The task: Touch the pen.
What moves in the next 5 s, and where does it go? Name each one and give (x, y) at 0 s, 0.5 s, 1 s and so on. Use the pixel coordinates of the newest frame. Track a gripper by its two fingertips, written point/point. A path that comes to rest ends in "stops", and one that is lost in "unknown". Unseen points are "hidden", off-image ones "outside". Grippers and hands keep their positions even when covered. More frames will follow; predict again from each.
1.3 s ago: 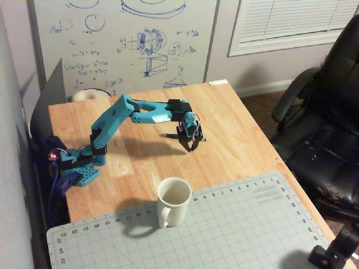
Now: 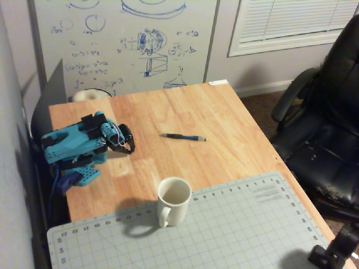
black robot gripper: (131, 154)/(133, 152) (151, 134)/(153, 132) (165, 117)/(167, 115) (174, 125)/(177, 123) (177, 131)/(179, 129) (173, 135)/(176, 133) (176, 134)/(178, 133) stops

